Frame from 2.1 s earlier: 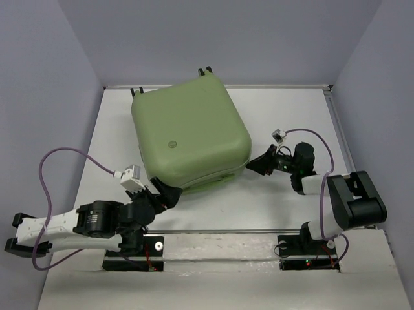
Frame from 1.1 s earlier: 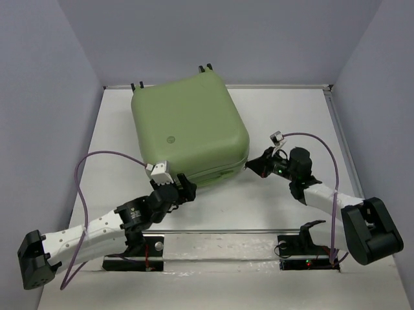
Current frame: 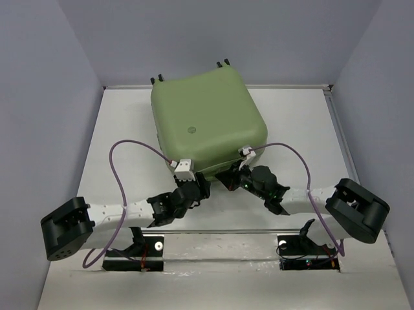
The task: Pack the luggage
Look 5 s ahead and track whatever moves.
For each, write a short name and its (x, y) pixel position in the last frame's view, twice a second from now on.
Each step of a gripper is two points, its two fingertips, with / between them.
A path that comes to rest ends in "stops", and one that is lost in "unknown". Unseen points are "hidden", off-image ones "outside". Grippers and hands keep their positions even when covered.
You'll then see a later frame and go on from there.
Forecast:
green hard-shell suitcase: (208, 122) (208, 125) (208, 125) (211, 124) (213, 123) (213, 123) (213, 123) (210, 120) (210, 123) (204, 134) (205, 135)
robot's left gripper: (198, 182)/(210, 181) (172, 150)/(192, 146) (163, 149)/(181, 143) (167, 148)/(184, 142) (166, 122)/(185, 115) (158, 109)/(177, 100) (159, 109)/(179, 101) (156, 111)/(176, 103) (141, 121)/(163, 113) (137, 117)/(155, 106) (141, 111)/(156, 99)
robot's right gripper: (215, 176)/(215, 176) (216, 180)/(216, 180) (210, 181)/(210, 181) (162, 224)/(162, 224) (198, 197)/(207, 192) (229, 177)/(245, 182) (235, 169)/(244, 177) (231, 166)/(234, 169) (231, 174)/(235, 175) (239, 182)/(243, 182) (241, 183)/(245, 183)

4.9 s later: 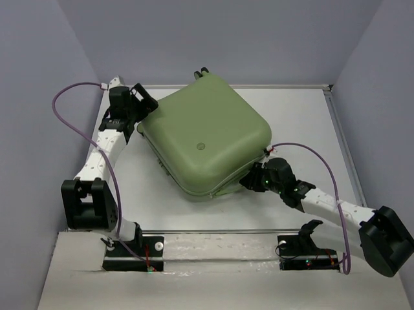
green hard-shell suitcase: (204, 135) (206, 135) (203, 134) (201, 136) (201, 137) (201, 137) (201, 137) (199, 135) (200, 134) (199, 128) (202, 128)
robot's left gripper: (139, 114)/(156, 102) (143, 106)/(156, 94) (137, 109)/(145, 100) (129, 132)/(137, 123) (118, 120)/(134, 106) (196, 154)/(213, 162) (216, 188)/(232, 200) (217, 183)/(234, 194) (220, 181)/(238, 191) (215, 173)/(235, 180) (125, 124)/(143, 112)
robot's right gripper: (240, 183)/(244, 183) (242, 183)/(246, 183) (246, 173)/(250, 174) (252, 155)/(266, 155) (250, 177)/(253, 176) (242, 186)/(245, 183) (239, 187)/(242, 185) (238, 186)/(238, 186) (230, 197)/(230, 197) (216, 191)/(216, 191) (223, 193)/(223, 193)

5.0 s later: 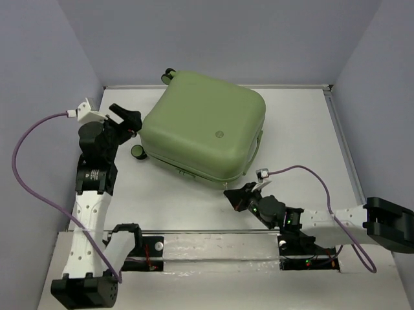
robot's left gripper: (121, 125)/(139, 113) (128, 132)/(140, 117) (133, 125)/(140, 111) (134, 124)/(139, 113) (150, 146)/(158, 140) (160, 155)/(163, 153) (137, 142)/(153, 131) (135, 134)/(146, 120) (138, 124)/(144, 110) (138, 123)/(141, 111) (135, 139)/(140, 130)
robot's right gripper: (223, 193)/(223, 193) (222, 194)/(222, 194) (221, 195)/(221, 195) (214, 193)/(214, 193) (225, 185)/(225, 185) (233, 183)/(233, 183) (241, 189)/(246, 188) (239, 195)/(244, 193) (236, 199)/(242, 195) (237, 193)/(245, 190) (240, 175)/(247, 173)

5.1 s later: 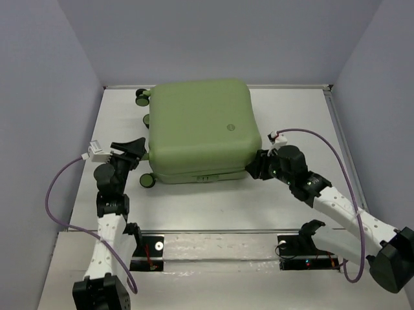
green hard-shell suitcase: (201, 132) (201, 132) (202, 131) (205, 131) (208, 132) (210, 131) (213, 132) (215, 132) (208, 129) (201, 129) (202, 128)
robot's left gripper: (136, 146)/(142, 138) (140, 151)/(147, 143) (141, 151)/(149, 142) (142, 151)/(150, 143) (148, 151)/(156, 143) (154, 152)/(163, 145) (161, 154)/(171, 149) (165, 156)/(176, 153) (197, 170)/(209, 174) (218, 175)/(228, 181) (221, 175)/(232, 179)
robot's right gripper: (245, 166)/(253, 165) (250, 171)/(255, 170) (246, 167)/(252, 166) (247, 166)/(247, 166) (209, 182)/(209, 182) (175, 190)/(175, 190) (191, 214)/(201, 204) (254, 171)/(254, 171) (254, 146)/(254, 146) (245, 165)/(248, 164) (237, 182)/(242, 180)

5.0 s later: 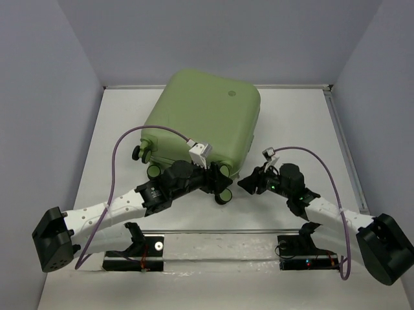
green hard-shell suitcase: (202, 128) (202, 127) (203, 126) (204, 126) (204, 127) (207, 130) (208, 131) (208, 132) (214, 129) (224, 126) (228, 128)
robot's left gripper: (221, 175)/(232, 179) (221, 174)/(232, 179) (222, 174)/(233, 178) (234, 171)/(245, 173) (231, 166)/(250, 171) (139, 148)/(163, 142) (133, 163)/(157, 159) (151, 162)/(167, 162) (165, 162)/(180, 162) (204, 172)/(216, 173) (204, 174)/(216, 174)
robot's right gripper: (237, 182)/(242, 180) (232, 177)/(235, 174) (229, 179)/(229, 179) (217, 184)/(217, 184) (220, 186)/(220, 186) (225, 189)/(225, 189) (227, 192)/(227, 192) (226, 193)/(226, 193) (238, 184)/(238, 184) (209, 184)/(209, 184) (191, 190)/(191, 190)

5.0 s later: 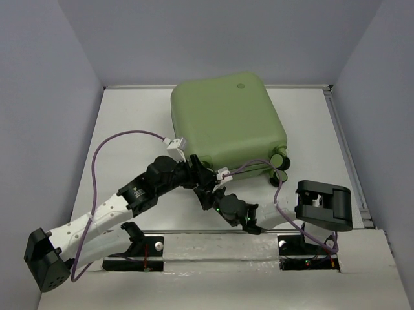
robot's left gripper: (204, 174)/(216, 174) (205, 173)/(217, 172) (206, 173)/(219, 172) (204, 171)/(217, 169) (197, 167)/(211, 163) (183, 171)/(189, 171) (192, 184)/(198, 184) (194, 178)/(203, 179) (198, 178)/(198, 178) (190, 179)/(190, 179) (184, 171)/(185, 171)
robot's right gripper: (192, 190)/(192, 190) (187, 201)/(189, 199) (200, 203)/(215, 192) (195, 182)/(212, 173) (194, 174)/(205, 168) (198, 175)/(209, 169) (199, 175)/(210, 169) (199, 175)/(209, 169) (198, 175)/(209, 169) (210, 182)/(220, 175) (214, 185)/(224, 178)

